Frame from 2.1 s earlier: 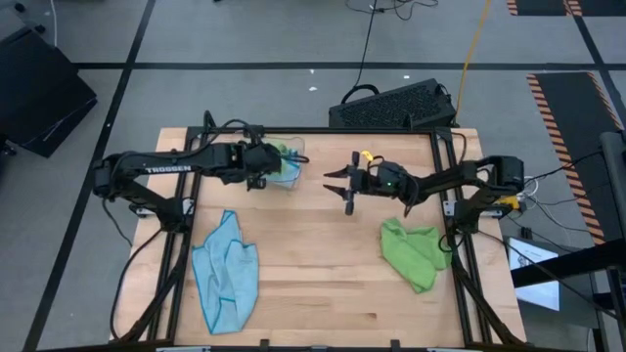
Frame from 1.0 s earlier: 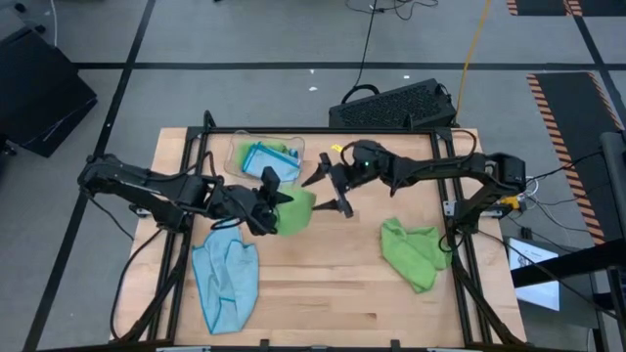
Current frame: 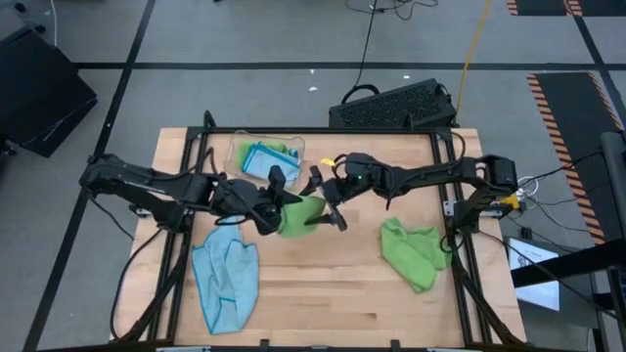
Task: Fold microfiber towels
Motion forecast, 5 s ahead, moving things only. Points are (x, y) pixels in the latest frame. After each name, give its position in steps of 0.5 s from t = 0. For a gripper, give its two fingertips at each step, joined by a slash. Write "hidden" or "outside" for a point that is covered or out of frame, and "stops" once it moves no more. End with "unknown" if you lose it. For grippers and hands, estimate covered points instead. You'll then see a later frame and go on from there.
green microfiber towel: (299, 215) (300, 215) (302, 217) (305, 208) (300, 177) (300, 158) (303, 158) (305, 164) (307, 169) (304, 169) (289, 166)
robot's left gripper: (302, 200)/(302, 200) (306, 200)/(305, 201) (309, 201)/(309, 201) (312, 187)/(311, 192) (279, 169)/(282, 187) (265, 178)/(273, 191) (281, 172)/(293, 192) (299, 165)/(308, 192) (305, 163)/(310, 175) (305, 168)/(306, 169) (281, 154)/(281, 154)
robot's right gripper: (303, 223)/(294, 201) (302, 224)/(295, 209) (301, 226)/(295, 213) (298, 212)/(297, 211) (297, 190)/(297, 190) (296, 161)/(296, 161) (305, 172)/(305, 171) (305, 173)/(305, 172) (304, 173)/(304, 173) (304, 178)/(304, 172) (325, 191)/(326, 176)

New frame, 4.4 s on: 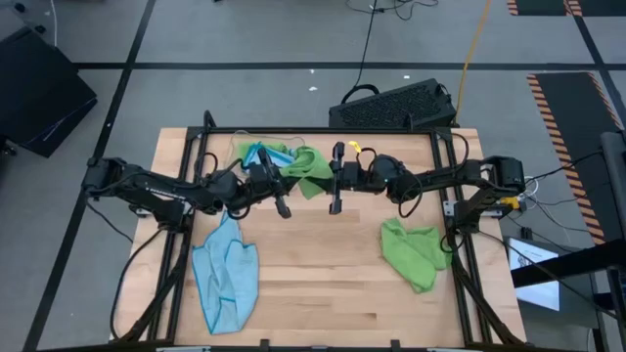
green microfiber towel: (307, 170) (292, 167) (277, 164) (262, 160) stops
robot's left gripper: (307, 169)/(308, 170) (287, 157)/(287, 157) (268, 150)/(268, 151) (267, 162)/(267, 163) (268, 164)/(267, 166) (272, 149)/(270, 160) (271, 123)/(270, 141) (277, 142)/(280, 151) (266, 157)/(267, 157) (265, 154)/(265, 154) (270, 157)/(270, 158)
robot's right gripper: (304, 174)/(304, 171) (318, 188)/(319, 172) (337, 200)/(337, 186) (348, 205)/(347, 191) stops

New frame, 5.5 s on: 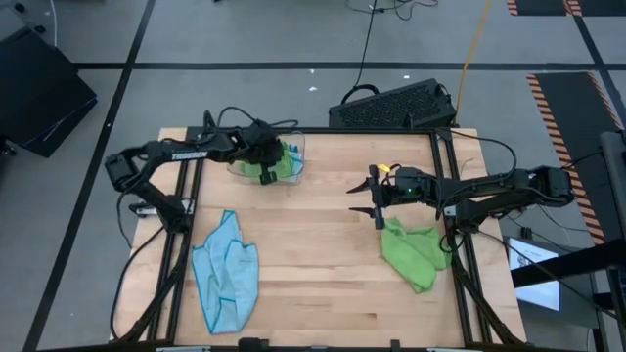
robot's left gripper: (280, 159)/(280, 160) (283, 158)/(283, 159) (266, 149)/(267, 149) (254, 153)/(255, 154) (251, 149)/(251, 149) (250, 160)/(251, 161) (259, 217)/(259, 218) (267, 237)/(268, 239) (254, 231)/(262, 237) (247, 243)/(255, 249) (230, 247)/(239, 252)
robot's right gripper: (348, 207)/(347, 193) (348, 207)/(347, 193) (348, 208)/(347, 193) (348, 208)/(347, 193) (348, 208)/(347, 193) (348, 207)/(347, 193) (349, 223)/(348, 210) (356, 252)/(354, 238) (360, 260)/(359, 245) stops

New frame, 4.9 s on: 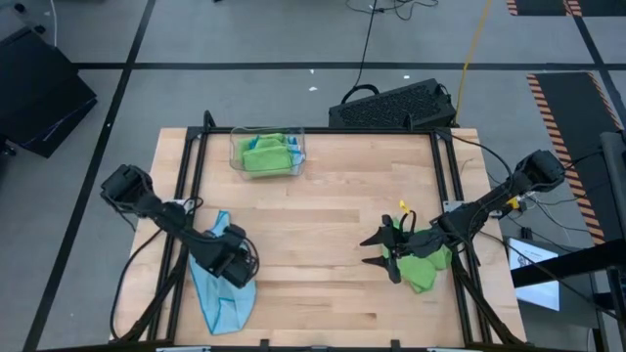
blue microfiber towel: (224, 276) (224, 276) (224, 276) (224, 276) (224, 276) (224, 276) (223, 276) (224, 275) (231, 270) (248, 256) (261, 249)
robot's left gripper: (231, 246)/(240, 251) (235, 249)/(244, 254) (224, 249)/(234, 252) (227, 251)/(228, 252) (223, 246)/(226, 247) (222, 248)/(226, 249) (224, 245)/(224, 246) (226, 244)/(226, 244) (237, 239)/(237, 239) (257, 225)/(257, 225) (270, 224)/(271, 224)

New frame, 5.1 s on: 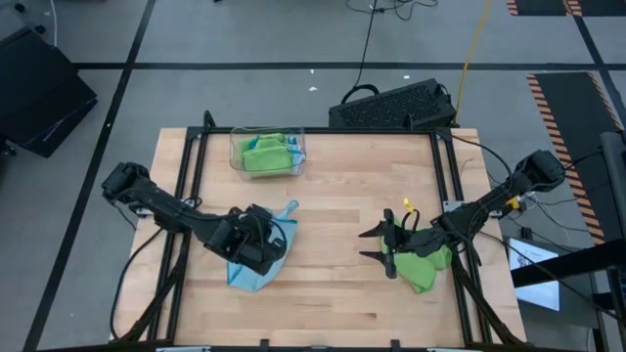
blue microfiber towel: (263, 248) (275, 231) (283, 221) (286, 220) (289, 219) (294, 217) (301, 231) (305, 239) stops
robot's left gripper: (271, 224)/(271, 224) (274, 213)/(274, 213) (276, 208)/(276, 209) (276, 203)/(276, 204) (279, 204)/(279, 205) (285, 210)/(285, 210) (298, 228)/(298, 228) (303, 232)/(303, 233) (302, 234)/(303, 235) stops
robot's right gripper: (359, 252)/(359, 237) (359, 252)/(359, 237) (357, 252)/(357, 237) (357, 252)/(357, 236) (357, 252)/(357, 237) (355, 246)/(355, 231) (348, 219)/(351, 204) (333, 232)/(335, 216) (323, 224)/(324, 218) (324, 224)/(324, 224) (331, 237)/(331, 232)

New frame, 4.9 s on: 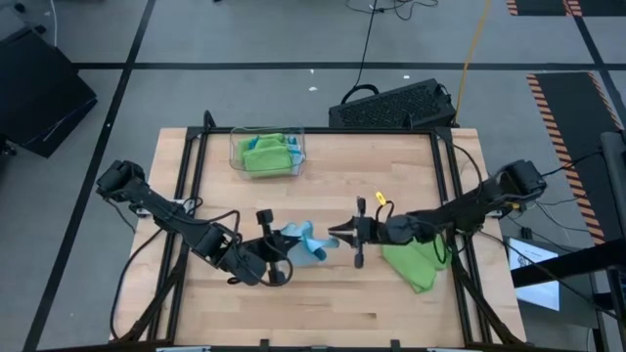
robot's left gripper: (300, 237)/(301, 239) (300, 237)/(301, 239) (303, 238)/(303, 240) (303, 243)/(303, 245) (303, 255)/(303, 257) (304, 247)/(304, 258) (300, 255)/(301, 267) (304, 245)/(306, 261) (306, 245)/(306, 253) (305, 248)/(306, 253) (300, 254)/(300, 254)
robot's right gripper: (328, 232)/(328, 229) (328, 247)/(329, 230) (327, 238)/(327, 237) (328, 240)/(328, 239) (331, 248)/(331, 248) (331, 245)/(331, 244) (331, 239)/(331, 239) stops

